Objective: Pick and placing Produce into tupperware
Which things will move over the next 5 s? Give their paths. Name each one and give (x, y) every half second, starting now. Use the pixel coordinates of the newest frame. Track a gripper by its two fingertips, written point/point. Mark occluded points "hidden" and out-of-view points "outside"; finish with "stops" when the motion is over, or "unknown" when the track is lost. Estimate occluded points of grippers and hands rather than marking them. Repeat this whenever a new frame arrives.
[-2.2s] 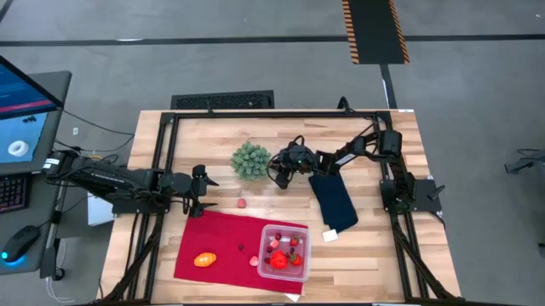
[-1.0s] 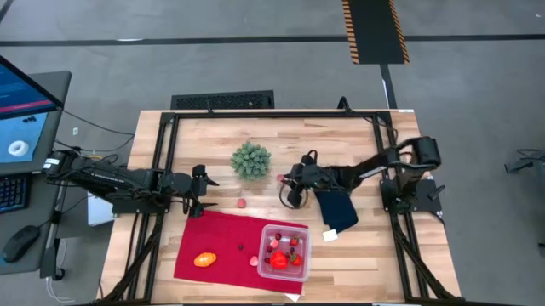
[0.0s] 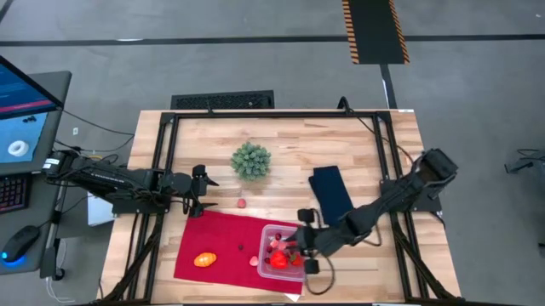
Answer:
robot's right gripper: (285, 247)/(285, 241) (278, 247)/(278, 242) (277, 250)/(277, 237) (276, 246)/(276, 234) (280, 235)/(280, 226) (292, 210)/(292, 202) (312, 192)/(313, 185) (323, 180)/(324, 174) (327, 181)/(328, 175) (339, 172)/(340, 166) (343, 167)/(345, 161)

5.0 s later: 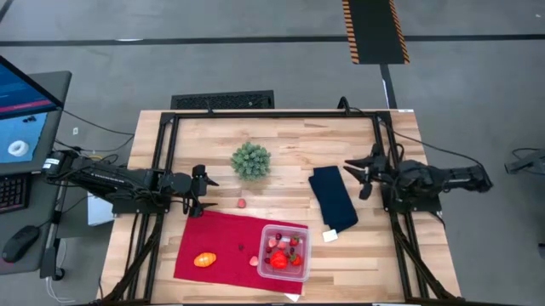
robot's left gripper: (219, 186)/(218, 203) (219, 186)/(218, 203) (219, 186)/(218, 203) (219, 186)/(218, 203) (222, 185)/(223, 202) (219, 167)/(226, 174) (217, 171)/(225, 178) (217, 177)/(224, 188) (223, 187)/(227, 201) (236, 193)/(240, 209) (241, 197)/(244, 213)

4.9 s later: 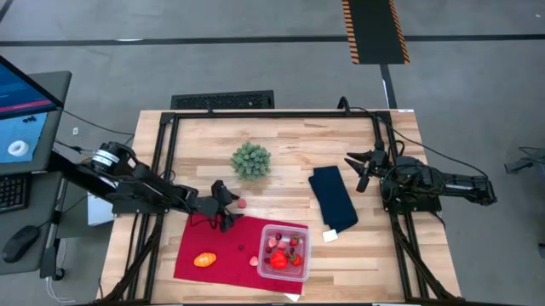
pink strawberry: (242, 203) (242, 203) (242, 203) (244, 203) (251, 213) (266, 224) (270, 232) (275, 241) stops
robot's left gripper: (241, 198)/(244, 214) (242, 197)/(245, 211) (243, 200)/(245, 208) (245, 201)/(246, 207) (254, 212)/(253, 218) (268, 222)/(267, 229) (276, 237)/(275, 244) (278, 237)/(278, 247) (274, 223)/(277, 235) (252, 216)/(254, 223) (239, 231)/(240, 235)

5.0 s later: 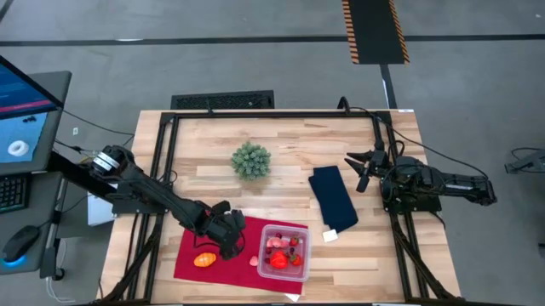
robot's left gripper: (239, 231)/(240, 235) (240, 239)/(241, 242) (241, 242)/(242, 245) (238, 240)/(242, 249) (238, 241)/(242, 253) (239, 239)/(244, 250) (239, 240)/(243, 248) (241, 243)/(242, 244) (237, 238)/(241, 244) (234, 234)/(240, 242) (231, 233)/(238, 241)

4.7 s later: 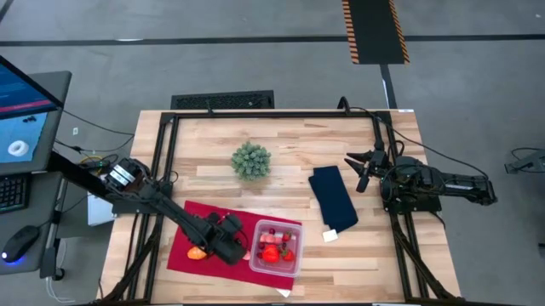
robot's left gripper: (231, 233)/(238, 241) (232, 233)/(238, 241) (230, 232)/(237, 241) (231, 235)/(237, 242) (232, 237)/(236, 241) (233, 238)/(235, 240) (238, 236)/(239, 238) (254, 237)/(255, 239) (258, 239)/(258, 245) (246, 231)/(248, 239) (238, 238)/(240, 246)

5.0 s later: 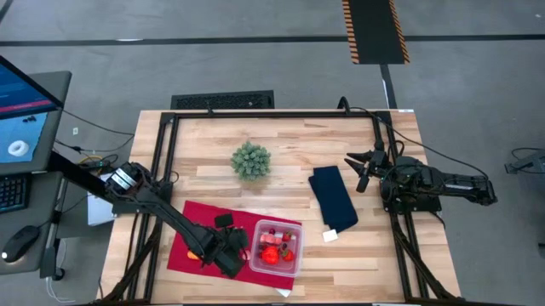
robot's left gripper: (238, 238)/(240, 246) (238, 248)/(237, 258) (245, 252)/(243, 263) (245, 253)/(244, 263) (248, 257)/(247, 264) (248, 258)/(248, 265) (247, 261)/(247, 262) (247, 261)/(247, 261) (244, 261)/(244, 261) (245, 260)/(245, 260) (244, 256)/(245, 267)

